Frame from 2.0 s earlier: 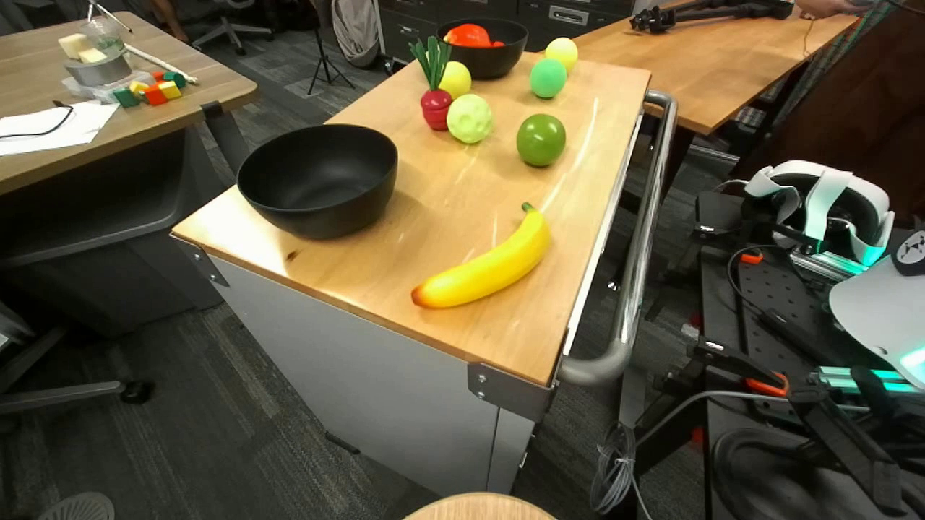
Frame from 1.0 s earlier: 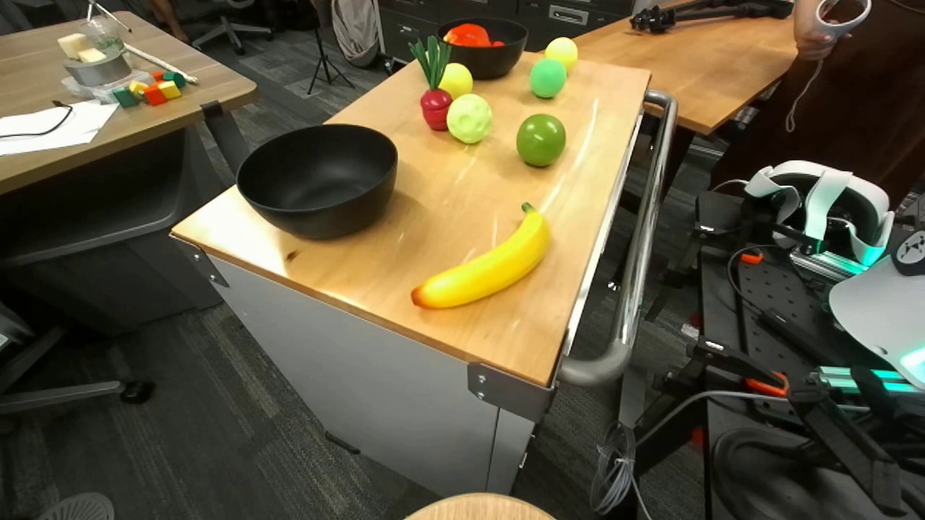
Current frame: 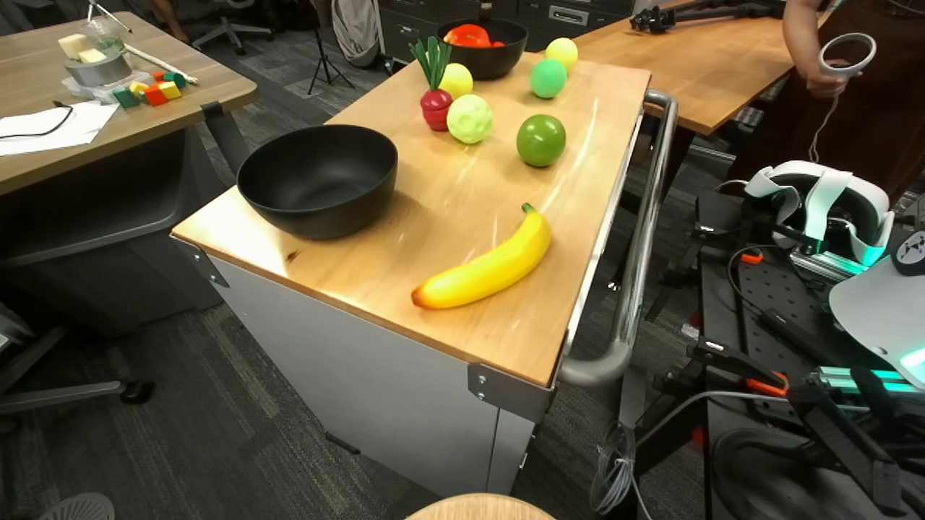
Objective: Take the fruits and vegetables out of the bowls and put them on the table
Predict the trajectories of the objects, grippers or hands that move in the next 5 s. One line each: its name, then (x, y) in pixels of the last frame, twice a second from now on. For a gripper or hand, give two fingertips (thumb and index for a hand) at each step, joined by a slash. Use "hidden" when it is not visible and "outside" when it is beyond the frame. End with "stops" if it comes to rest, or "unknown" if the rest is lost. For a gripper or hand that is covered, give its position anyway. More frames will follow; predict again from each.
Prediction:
large red apple: (467, 43) (466, 42) (464, 41) (463, 40) (458, 36) (454, 33) hidden (545, 16) (590, 48) (588, 76) (570, 103)
human hand: (840, 65)/(840, 87) (852, 73)/(853, 94) (850, 85)/(853, 106) (847, 95)/(849, 113) (869, 50)/(871, 68) (886, 13)/(889, 32) outside outside outside outside outside
gripper: (476, 1)/(484, 23) (476, 19)/(485, 41) (475, 32)/(486, 54) (469, 45)/(481, 67) (458, 49)/(470, 70) (453, 10)/(467, 35) outside (539, 18)/(582, 34) (579, 61)/(623, 77) (574, 80)/(612, 99) (556, 58)/(600, 83)

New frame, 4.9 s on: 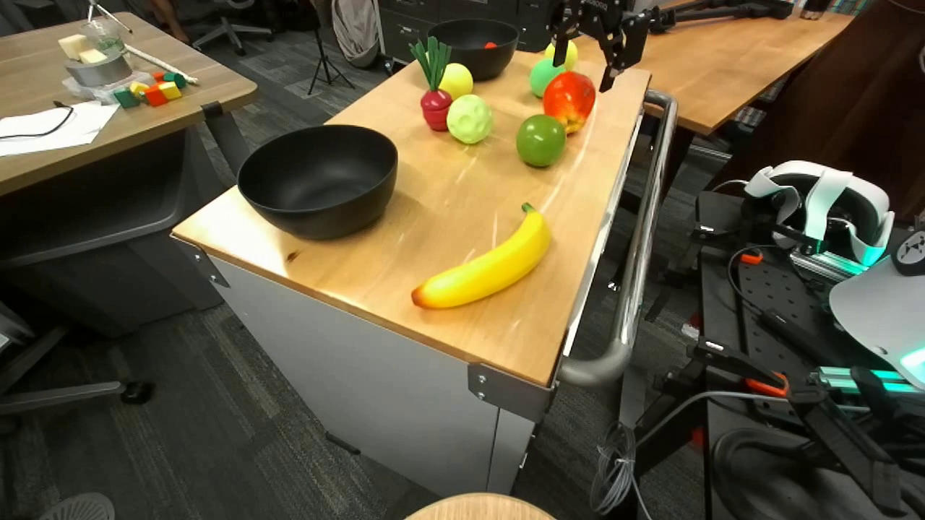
human hand: outside outside outside outside outside outside (815, 14)/(796, 39) (813, 31)/(792, 56) (814, 57)/(789, 81) (826, 75)/(799, 99) (833, 93)/(804, 116)
gripper: (560, 67)/(603, 90) outside outside outside outside outside outside outside outside (504, 10)/(483, 13) (500, 36)/(483, 45)

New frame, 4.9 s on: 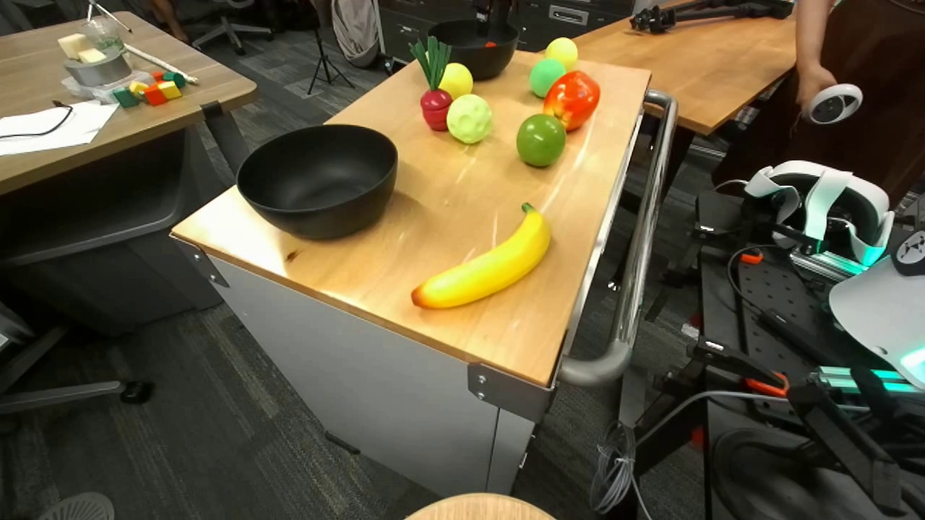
small red tomato: (490, 53) (495, 52) (495, 53) (495, 54) (494, 55) (492, 56) (491, 58) (491, 57) (494, 56) (498, 37) (502, 2)
human hand: (834, 91)/(805, 114) (830, 98)/(801, 121) (833, 99)/(804, 121) (837, 99)/(808, 121) (840, 99)/(811, 120) (841, 96)/(812, 117) (836, 89)/(807, 113) (845, 83)/(817, 107) (841, 71)/(814, 96) (834, 61)/(808, 87) outside
gripper: (501, 29)/(483, 37) (497, 49)/(483, 60) (492, 53)/(477, 64) (493, 55)/(467, 68) (500, 60)/(471, 73) (497, 68)/(473, 78) (493, 71)/(480, 76) (499, 70)/(478, 79) (504, 75)/(483, 84) (505, 61)/(490, 69) outside

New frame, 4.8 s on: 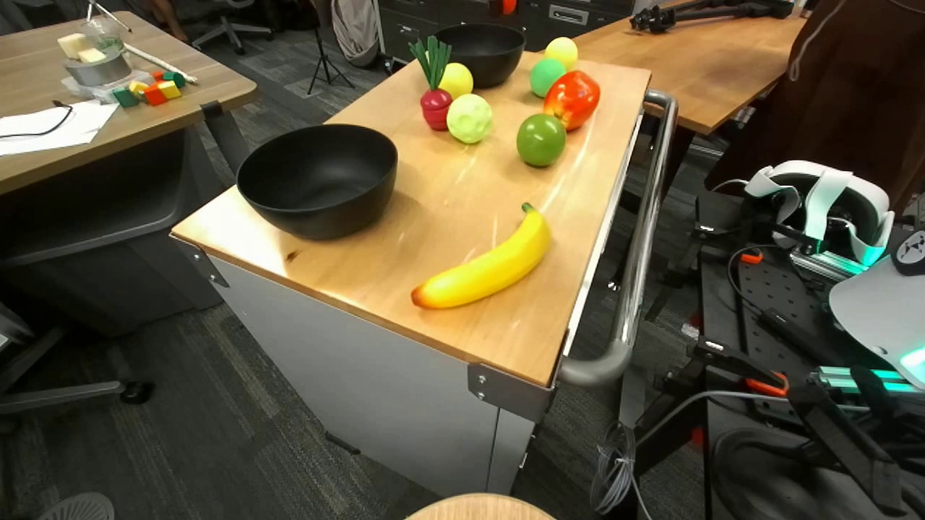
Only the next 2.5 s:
large red apple: (571, 101) (571, 101) (571, 101) (587, 103) (595, 110) (598, 114)
small red tomato: (503, 3) (500, 0) (508, 61) (512, 94) (505, 99) (500, 98)
human hand: outside (905, 45)/(896, 68) (921, 54)/(915, 74) outside outside outside
gripper: (509, 9)/(498, 17) outside/(500, 1) (502, 74)/(508, 78) (518, 93)/(543, 103) (553, 52)/(601, 70) unknown

